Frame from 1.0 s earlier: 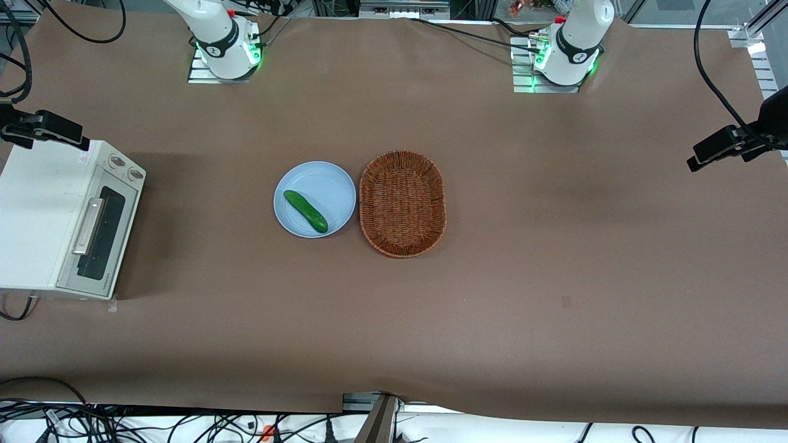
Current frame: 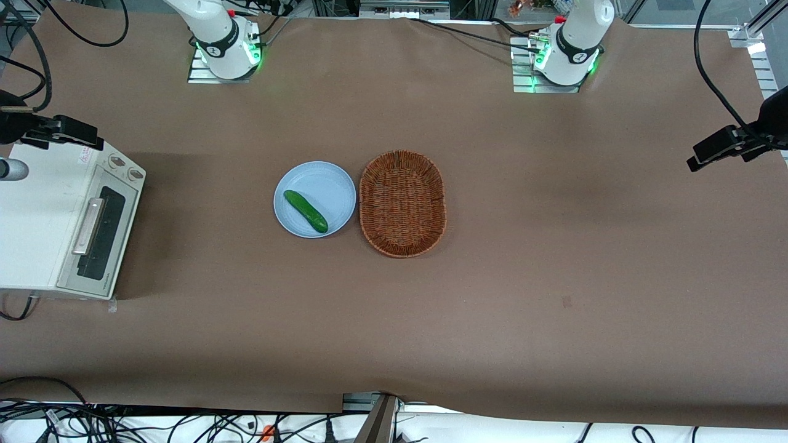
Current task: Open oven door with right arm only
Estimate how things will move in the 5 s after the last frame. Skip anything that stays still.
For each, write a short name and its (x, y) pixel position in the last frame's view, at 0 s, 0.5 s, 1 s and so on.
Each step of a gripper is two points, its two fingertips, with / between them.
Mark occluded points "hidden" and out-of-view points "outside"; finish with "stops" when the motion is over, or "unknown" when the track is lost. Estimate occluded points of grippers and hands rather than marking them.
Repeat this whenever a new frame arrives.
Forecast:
gripper: (49, 144)/(99, 145) (63, 148)/(111, 149) (91, 154)/(131, 153) (137, 166)/(149, 165) (137, 190)/(137, 190) (111, 212)/(112, 212) (94, 216)/(94, 216) (92, 211)/(92, 211) (85, 210)/(85, 209) (87, 212)/(88, 212) (98, 213)/(99, 213)

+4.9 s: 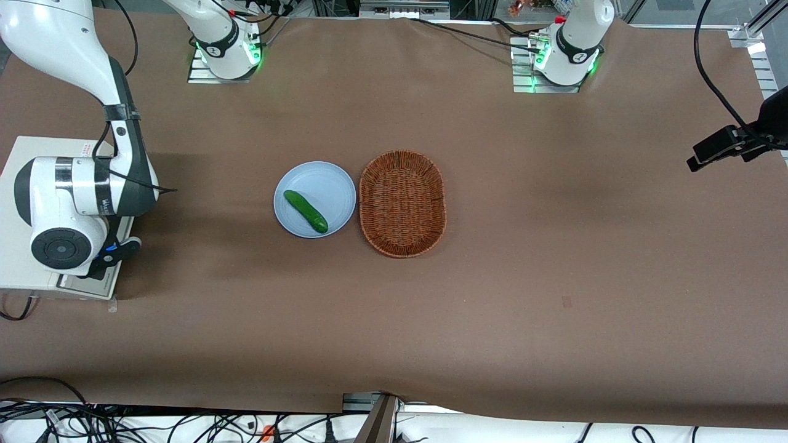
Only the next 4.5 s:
toaster oven door: (100, 233) (114, 232) (132, 234) (146, 240) (152, 243) stops
gripper: (94, 213)/(95, 212) (120, 216)/(121, 216) (159, 226)/(160, 225) (188, 235)/(188, 235) (192, 231)/(192, 231) (198, 220)/(199, 220) (168, 228)/(185, 228) (120, 217)/(160, 214) (58, 177)/(106, 175) (32, 162)/(83, 161)

